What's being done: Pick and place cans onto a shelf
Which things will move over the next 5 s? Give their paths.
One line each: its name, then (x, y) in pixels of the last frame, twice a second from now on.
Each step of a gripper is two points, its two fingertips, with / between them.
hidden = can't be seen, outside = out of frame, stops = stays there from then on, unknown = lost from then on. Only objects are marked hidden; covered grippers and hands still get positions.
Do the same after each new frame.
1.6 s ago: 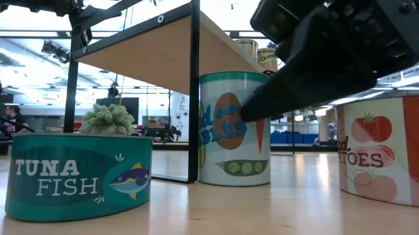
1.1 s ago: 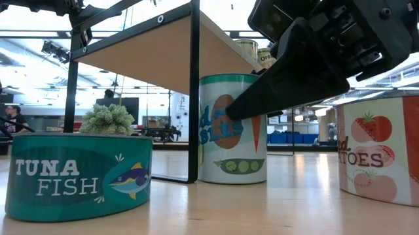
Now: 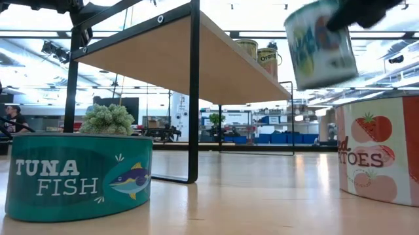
mixed vegetables can: (321, 44) (285, 42) (250, 40) (242, 41) (242, 43) (241, 45) (240, 45) (239, 46) (239, 46) (230, 49) (227, 50)
robot's left gripper: (124, 16)/(122, 1) (133, 9)/outside outside outside outside outside outside outside (145, 15)/(145, 2) (158, 24)/(162, 15) (161, 19)/(163, 8)
robot's right gripper: (326, 32)/(297, 57) (258, 1)/(251, 24) (239, 35)/(236, 51) (244, 36)/(242, 51) (254, 28)/(247, 36) (245, 16)/(241, 24) (263, 36)/(257, 33) (260, 42)/(256, 37) (264, 30)/(259, 29) (245, 40)/(245, 35) (246, 13)/(243, 19)

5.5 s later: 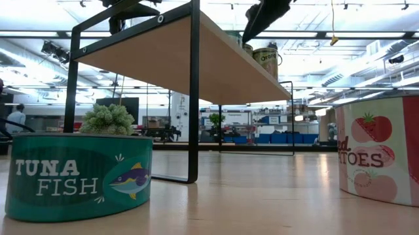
yellow can: (241, 60) (240, 60) (240, 60) (240, 60) (248, 55) stops
robot's left gripper: (161, 19)/(163, 7) (161, 16)/(162, 4) (168, 50)/(172, 43) (171, 48)/(175, 40) (174, 57)/(179, 49) (177, 53)/(181, 45) (177, 60)/(181, 54) (177, 60)/(182, 53) (178, 59)/(183, 52) (184, 78)/(189, 73) (189, 74)/(194, 68)
robot's right gripper: (251, 34)/(243, 41) (244, 16)/(242, 26) (237, 29)/(239, 40) (237, 41)/(237, 52) (250, 34)/(246, 48) (268, 29)/(264, 38) (285, 56)/(280, 60) (277, 62)/(273, 65) (276, 59)/(273, 62) (290, 27)/(287, 34) (293, 14)/(290, 23)

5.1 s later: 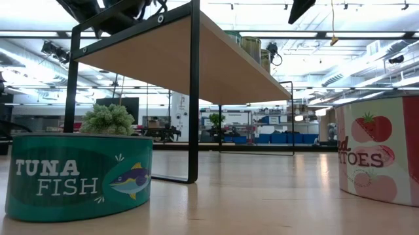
robot's left gripper: (190, 73)/(195, 67) (190, 71)/(195, 65) (196, 75)/(201, 71) (208, 78)/(212, 75) (212, 76)/(215, 73) (200, 38)/(201, 35) (172, 48)/(172, 41) (169, 67)/(170, 63) (177, 70)/(180, 67) (172, 46)/(174, 40) (160, 20)/(160, 9)
robot's right gripper: (292, 14)/(290, 23) (292, 13)/(290, 22) (290, 5)/(288, 16) (289, 5)/(287, 16) (290, 4)/(287, 15) outside outside/(292, 12) outside/(283, 10) outside/(284, 11) outside/(298, 12) outside/(332, 28)

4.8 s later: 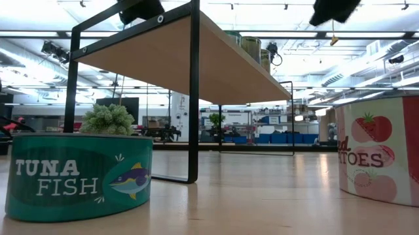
red and white tomato can: (390, 149) (390, 149) (390, 149) (390, 149) (390, 149) (372, 116) (308, 32) (242, 28) (222, 32) (218, 38) (216, 40)
robot's left gripper: (166, 30)/(166, 21) (150, 14)/(149, 2) (138, 6)/outside (138, 7)/outside (137, 11)/outside (137, 12)/outside stops
robot's right gripper: outside/(312, 23) outside/(326, 19) outside/(306, 11) outside/(320, 81) outside/(328, 115) outside/(331, 146) (327, 28)/(295, 57) (225, 15)/(232, 36) (213, 27)/(221, 46) (210, 31)/(220, 53) (225, 2)/(233, 30)

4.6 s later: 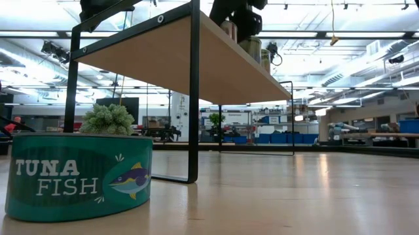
green tuna can: (79, 177) (79, 177) (79, 177) (79, 177) (79, 177) (79, 177) (79, 177) (84, 176) (92, 175) (99, 173) hidden
robot's left gripper: (136, 15)/(136, 2) (137, 18)/(138, 5) (144, 33)/(146, 22) (143, 30)/(143, 19) (146, 27)/(146, 15) (146, 24)/(146, 12) outside outside outside (79, 189)/(34, 210) (131, 171)/(137, 169)
robot's right gripper: (210, 29)/(221, 52) (240, 6)/(244, 31) (223, 30)/(238, 42) outside/(239, 14) (199, 8)/(206, 36) (196, 29)/(206, 47) outside/(221, 17) outside outside outside outside

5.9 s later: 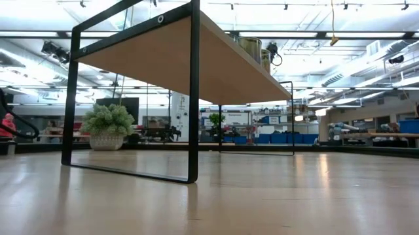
robot's left gripper: outside outside (179, 64)/(203, 46) (183, 65)/(211, 44) (190, 39)/(208, 18) outside outside outside (135, 26)/(135, 26) (124, 54)/(124, 54) (127, 72)/(127, 72)
robot's right gripper: outside outside outside outside outside outside outside outside (322, 31)/(322, 31) (327, 48)/(327, 48) (323, 63)/(323, 64)

